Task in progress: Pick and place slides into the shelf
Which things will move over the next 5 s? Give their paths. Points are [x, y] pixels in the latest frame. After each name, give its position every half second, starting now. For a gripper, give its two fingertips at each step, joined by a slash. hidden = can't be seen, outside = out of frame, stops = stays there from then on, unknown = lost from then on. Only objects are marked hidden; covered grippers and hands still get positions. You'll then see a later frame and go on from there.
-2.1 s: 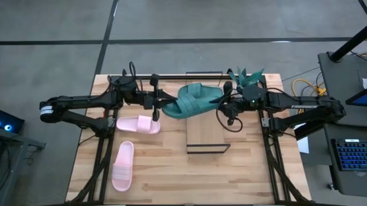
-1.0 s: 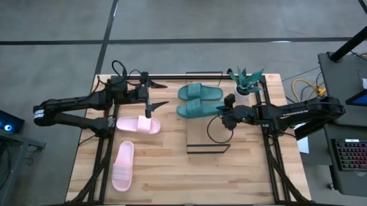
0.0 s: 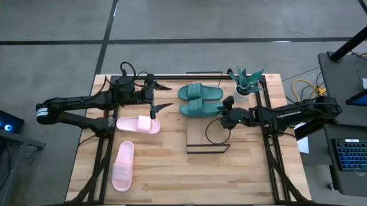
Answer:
robot's right gripper: [218, 109]/[217, 108] [217, 112]/[217, 105] [222, 118]/[220, 109] [211, 115]/[209, 107] [208, 113]/[205, 107] [203, 111]/[201, 105] [202, 107]/[202, 107] [199, 107]/[199, 107] [200, 106]/[200, 106] [200, 104]/[200, 104] [200, 101]/[200, 101]

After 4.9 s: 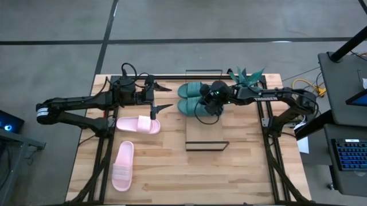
robot's left gripper: [171, 91]/[172, 103] [171, 91]/[172, 103] [171, 91]/[172, 103] [171, 91]/[172, 104] [173, 92]/[174, 105] [173, 92]/[174, 105] [174, 92]/[174, 105] [174, 93]/[175, 105] [174, 112]/[174, 122] [178, 117]/[178, 127] [180, 117]/[179, 125]
robot's right gripper: [200, 102]/[200, 102] [201, 101]/[200, 99] [203, 101]/[201, 97] [212, 109]/[211, 107] [218, 114]/[217, 112] [219, 118]/[219, 118] [218, 115]/[218, 115] [218, 112]/[218, 112] [212, 107]/[212, 107] [209, 103]/[209, 103] [210, 102]/[210, 102]

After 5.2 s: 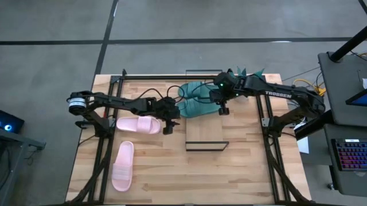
robot's left gripper: [180, 119]/[179, 124] [182, 121]/[182, 121] [181, 118]/[181, 118] [180, 117]/[180, 117] [180, 114]/[180, 114] [179, 113]/[179, 113] [168, 113]/[168, 115] [143, 117]/[148, 123] [132, 122]/[139, 126] [134, 124]/[141, 128] [141, 128]/[145, 130]

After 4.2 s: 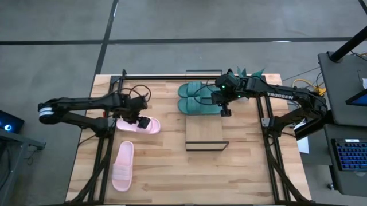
pink slide sandal: [138, 125] [142, 123] [146, 122] [150, 117] [156, 109] [162, 101] [167, 99] [172, 100] [173, 99] [179, 97] [189, 103]
robot's left gripper: [136, 123]/[143, 126] [138, 126]/[144, 129] [145, 131]/[146, 132] [155, 125]/[155, 125] [166, 108]/[166, 108] [166, 108]/[166, 108] [171, 108]/[171, 108] [176, 111]/[176, 111] [176, 109]/[176, 110] [176, 105]/[173, 113] [166, 98]/[163, 110]
robot's right gripper: [213, 103]/[213, 103] [212, 102]/[212, 102] [212, 102]/[212, 102] [206, 98]/[206, 98] [191, 106]/[191, 106] [192, 114]/[190, 112] [191, 111]/[189, 109] [191, 109]/[190, 107] [192, 106]/[191, 106] [195, 104]/[195, 104] [208, 107]/[208, 107]

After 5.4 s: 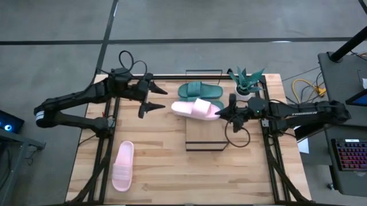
pink slide sandal: [197, 110] [200, 115] [202, 121] [203, 120] [203, 120] [203, 121] [204, 123] [205, 125] [204, 125] [203, 124] [202, 123]
robot's right gripper: [215, 115]/[215, 114] [218, 122]/[218, 122] [221, 123]/[221, 123] [225, 125]/[224, 123] [224, 122]/[223, 115] [226, 122]/[226, 113] [228, 117]/[228, 108] [225, 122]/[223, 113] [219, 126]/[217, 119] [217, 124]/[215, 119] [216, 120]/[215, 116]

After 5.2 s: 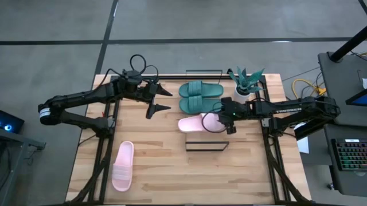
pink slide sandal: [123, 167] [123, 167] [123, 167] [123, 167] [124, 165] [128, 157] [132, 149] [138, 134] [147, 107] [152, 107] [155, 107]
robot's left gripper: [172, 96]/[170, 107] [169, 101]/[168, 111] [141, 133]/[145, 140] [128, 156]/[132, 164] [124, 164]/[128, 171] [121, 168]/[126, 175] [131, 168]/[131, 168] [144, 141]/[144, 141] [152, 111]/[152, 111] [158, 112]/[158, 112] [161, 109]/[161, 109]
robot's right gripper: [217, 120]/[216, 114] [220, 110]/[221, 102] [221, 109]/[222, 101] [221, 109]/[222, 101] [221, 109]/[222, 101] [221, 109]/[222, 101] [221, 109]/[222, 101] [217, 103]/[219, 94] [208, 117]/[206, 110] [192, 112]/[190, 112] [187, 116]/[186, 120]

